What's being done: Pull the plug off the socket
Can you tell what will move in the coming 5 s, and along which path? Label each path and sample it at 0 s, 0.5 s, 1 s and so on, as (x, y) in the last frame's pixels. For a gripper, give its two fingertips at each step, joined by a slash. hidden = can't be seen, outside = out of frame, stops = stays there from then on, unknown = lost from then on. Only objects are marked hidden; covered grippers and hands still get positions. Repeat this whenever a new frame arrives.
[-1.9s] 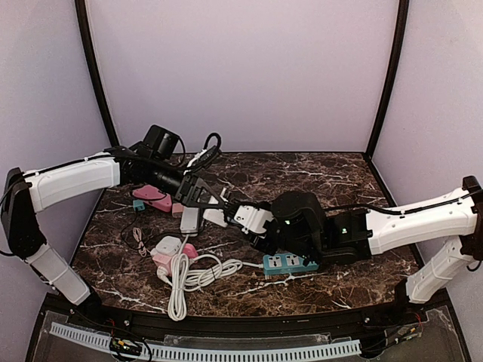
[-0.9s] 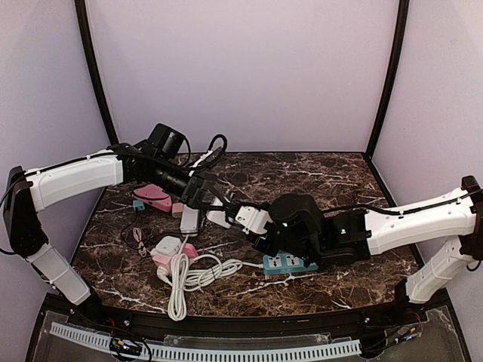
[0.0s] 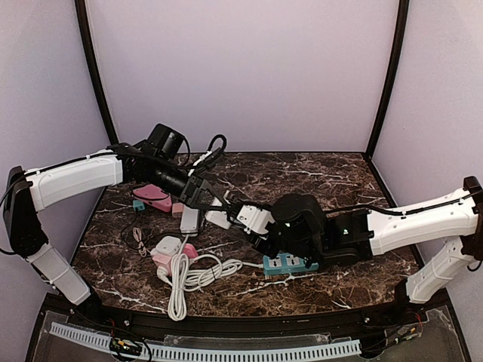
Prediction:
white cube socket: (218, 216) (217, 218) (216, 216) (215, 214) (214, 213) (213, 214) (210, 204) (200, 194) (185, 192) (169, 195) (162, 204)
blue plug with black cable: (235, 222) (235, 224) (233, 222) (232, 221) (232, 221) (232, 222) (236, 227) (241, 218) (244, 194) (236, 184) (218, 193)
robot's left gripper: (223, 206)/(226, 208) (223, 208)/(225, 209) (221, 206)/(224, 206) (218, 203)/(222, 203) (218, 204)/(221, 204) (218, 205)/(220, 205) (212, 195)/(216, 195) (207, 189)/(212, 189) (183, 179)/(191, 178) (166, 192)/(177, 191) (159, 199)/(171, 198)
robot's right gripper: (241, 229)/(249, 214) (242, 231)/(249, 215) (240, 228)/(248, 214) (236, 227)/(246, 214) (237, 229)/(245, 214) (237, 230)/(245, 215) (243, 235)/(251, 220) (247, 236)/(255, 221) (254, 203)/(265, 192) (235, 191)/(246, 183) (219, 202)/(229, 196)

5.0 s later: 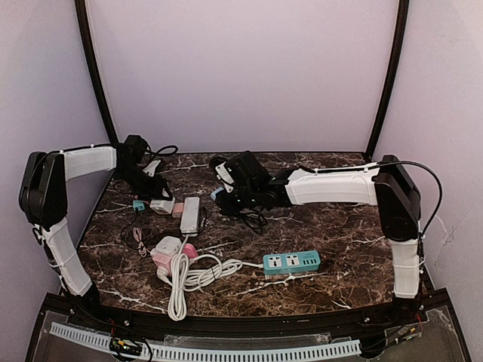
blue plug with black cable: (217, 194) (214, 201) (218, 206) hidden (218, 206) (218, 206) (218, 206) (218, 206) (218, 206) (219, 205) (221, 202)
pink cube socket: (169, 258) (169, 258) (169, 258) (169, 258) (169, 258) (169, 258) (169, 258) (169, 258) (170, 257) (188, 255) (220, 250)
white square plug: (168, 246) (168, 246) (168, 246) (168, 246) (168, 246) (168, 246) (168, 246) (169, 246) (170, 245) (188, 241) (220, 236)
teal power strip: (291, 262) (291, 262) (291, 262) (291, 262) (291, 262) (291, 262) (291, 262) (292, 262) (292, 262) (307, 259) (329, 253)
white power strip: (191, 216) (191, 216) (191, 216) (191, 216) (191, 216) (191, 216) (191, 216) (191, 216) (191, 216) (197, 214) (210, 213)
bundled white cord: (178, 286) (178, 286) (178, 286) (178, 286) (178, 286) (178, 286) (178, 286) (178, 286) (179, 286) (197, 283) (227, 277)
bundled pink cable: (140, 241) (140, 241) (140, 241) (140, 241) (140, 241) (140, 241) (140, 241) (140, 241) hidden hidden (184, 229)
robot's left gripper: (159, 199)/(171, 199) (158, 200)/(169, 199) (156, 203)/(171, 202) (148, 199)/(170, 199) (144, 172)/(165, 169) (147, 208)/(168, 202) (147, 242)/(166, 235) (153, 244)/(171, 237) (158, 249)/(175, 242) (170, 253)/(186, 247) (182, 241)/(198, 236)
robot's right gripper: (218, 202)/(228, 196) (215, 209)/(225, 204) (215, 209)/(231, 202) (218, 206)/(241, 194) (236, 194)/(258, 179) (219, 248)/(236, 231) (209, 267)/(222, 255) (207, 261)/(213, 256) (215, 262)/(218, 260) (236, 258)/(236, 258) (267, 256)/(268, 255)

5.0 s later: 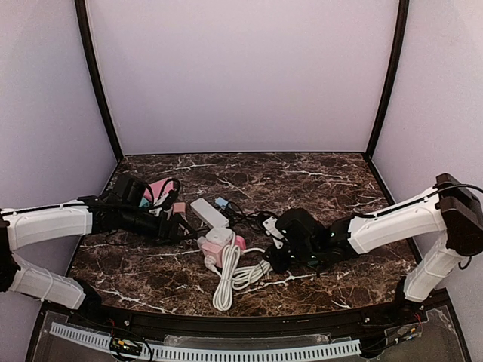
robot's left gripper: (181, 241)/(197, 236) (189, 238)/(203, 232) (208, 237)/(222, 232) (211, 236)/(225, 231) (213, 231)/(227, 225) (215, 224)/(229, 218) (198, 231)/(213, 228) (195, 245)/(207, 241) (201, 245)/(210, 241) stops
robot's right gripper: (265, 256)/(265, 255) (265, 256)/(281, 245) (254, 247)/(271, 235) (256, 246)/(274, 235) (257, 247)/(275, 235) (255, 245)/(277, 234) (239, 225)/(258, 220) (224, 229)/(240, 226) (219, 228)/(235, 226) (219, 229)/(234, 227) (216, 228)/(231, 226)

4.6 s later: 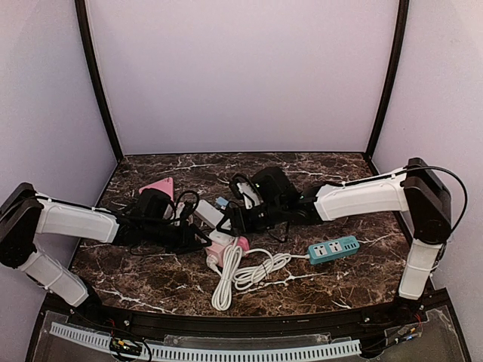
robot's right gripper: (218, 229)/(233, 227) (217, 228)/(233, 226) (223, 230)/(240, 229) (218, 232)/(234, 231) (216, 232)/(231, 230) (206, 233)/(220, 232) (216, 221)/(234, 220) (218, 237)/(236, 235) (216, 236)/(233, 235) (212, 231)/(229, 229) (209, 230)/(225, 228)

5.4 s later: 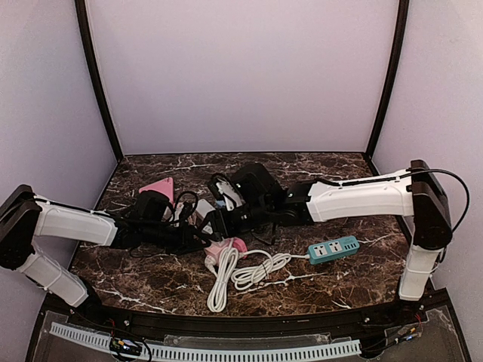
pink cube socket: (220, 250) (220, 250) (220, 250) (220, 249) (222, 243) (223, 237) stops
white square plug: (220, 236) (220, 236) (220, 236) (220, 234) (222, 225) (225, 216) (225, 211) stops
bundled white cord: (223, 279) (223, 279) (223, 279) (223, 278) (223, 274) (222, 270) (221, 267) stops
bundled pink cable: (191, 225) (192, 224) (192, 224) (193, 222) (194, 211) (196, 199) (195, 192) (195, 192) (197, 191) stops
robot's left gripper: (204, 247)/(210, 244) (197, 242)/(205, 239) (187, 246)/(197, 242) (187, 246)/(197, 242) (192, 243)/(206, 235) (202, 239)/(212, 227) (206, 238)/(216, 227) (211, 236)/(218, 225) (213, 235)/(218, 225) stops
robot's right gripper: (198, 233)/(215, 230) (208, 236)/(222, 231) (205, 243)/(216, 238) (211, 241)/(215, 239) (220, 236)/(223, 234) (220, 226)/(224, 225) (219, 218)/(222, 217) (219, 219)/(222, 218) (220, 219)/(223, 218) (221, 218)/(224, 217) (223, 216)/(226, 215)

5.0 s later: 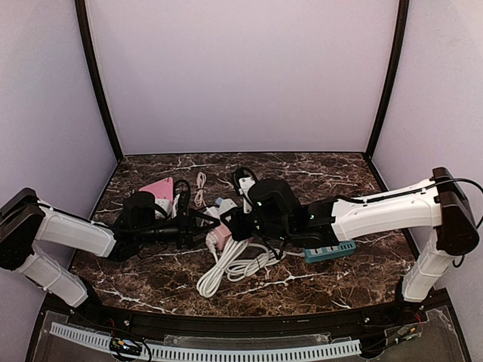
pink cube socket: (224, 234) (224, 235) (223, 239) (222, 240) (219, 238) (217, 235) (216, 235) (216, 235) (226, 221) (226, 218) (225, 216)
white square plug: (229, 210) (225, 206) (216, 196) (219, 191) (252, 182) (273, 200) (276, 215) (277, 224) (277, 225) hidden hidden
teal power strip: (330, 249) (330, 249) (330, 249) (330, 249) (330, 249) (327, 249) (327, 250) (327, 250) (323, 250) (321, 251) (319, 252)
white power strip: (218, 219) (217, 219) (216, 217) (215, 217) (218, 218) (222, 222) (223, 222) (223, 222) (233, 228) (233, 231) (231, 233)
bundled white cord: (221, 266) (221, 267) (220, 269) (219, 271) (214, 274) (210, 272) (209, 273) (209, 274) (207, 255) (205, 250) (203, 248)
bundled pink cable: (200, 189) (200, 190) (194, 196) (192, 197) (192, 191) (193, 185) (194, 184) (195, 184) (222, 165) (229, 161) (233, 160)
robot's left gripper: (213, 232)/(218, 223) (213, 232)/(218, 222) (208, 239)/(215, 229) (207, 240)/(214, 231) (203, 240)/(211, 234) (201, 234)/(208, 229) (202, 235)/(208, 230) (202, 235)/(208, 231) (211, 218)/(218, 215) (219, 208)/(223, 210) (215, 206)/(219, 207)
robot's right gripper: (223, 216)/(226, 215) (223, 216)/(227, 215) (211, 205)/(215, 204) (210, 201)/(214, 199) (249, 187)/(253, 186) (269, 206)/(272, 206) (272, 218)/(275, 219) (272, 216)/(286, 218) (276, 194)/(295, 192) (260, 219)/(277, 209) (235, 237)/(257, 224)

